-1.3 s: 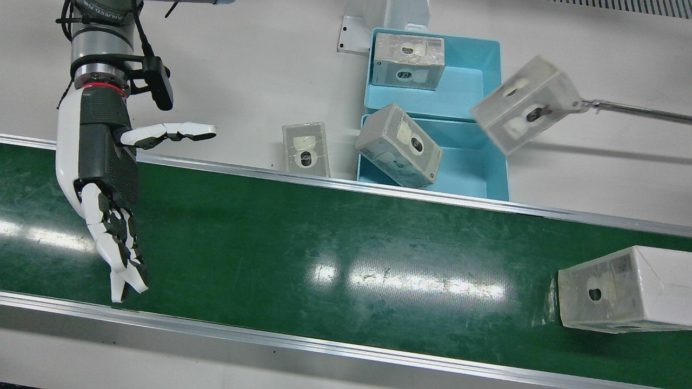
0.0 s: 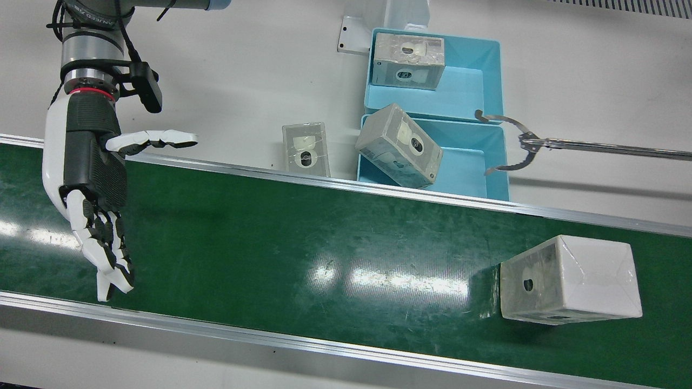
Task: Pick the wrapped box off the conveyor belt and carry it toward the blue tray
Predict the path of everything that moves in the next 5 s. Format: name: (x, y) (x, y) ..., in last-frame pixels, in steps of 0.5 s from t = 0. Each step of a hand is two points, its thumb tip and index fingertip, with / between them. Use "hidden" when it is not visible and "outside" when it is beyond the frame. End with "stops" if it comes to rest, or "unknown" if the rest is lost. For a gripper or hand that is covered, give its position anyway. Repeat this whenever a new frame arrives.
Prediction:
large white wrapped box: (569, 280) (542, 276) (515, 272) (488, 269) (461, 265) (433, 261) (407, 257) (379, 254) (351, 250) (323, 246) (294, 243)
metal reacher tongs: (570, 146) hidden hidden hidden hidden (624, 131) stops
white and black robot hand: (196, 139)/(112, 269) (197, 138)/(121, 265) (199, 137)/(129, 261) (200, 133)/(135, 254) (200, 124)/(137, 242) (202, 118)/(142, 234) (208, 120)/(152, 234) (215, 131)/(161, 245) (222, 143)/(171, 256) (233, 159)/(185, 272) (253, 181)/(210, 297)

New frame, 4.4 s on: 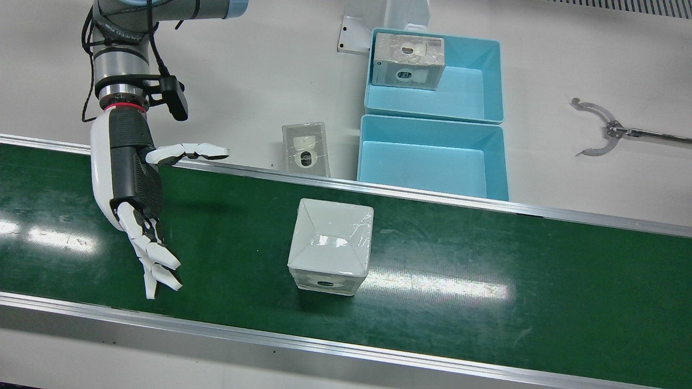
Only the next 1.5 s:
large white wrapped box: (331, 247) (302, 244) (298, 227) (312, 200)
white and black robot hand: (227, 152)/(178, 265) (248, 175)/(204, 290) (277, 174)/(246, 279) (313, 156)/(300, 243)

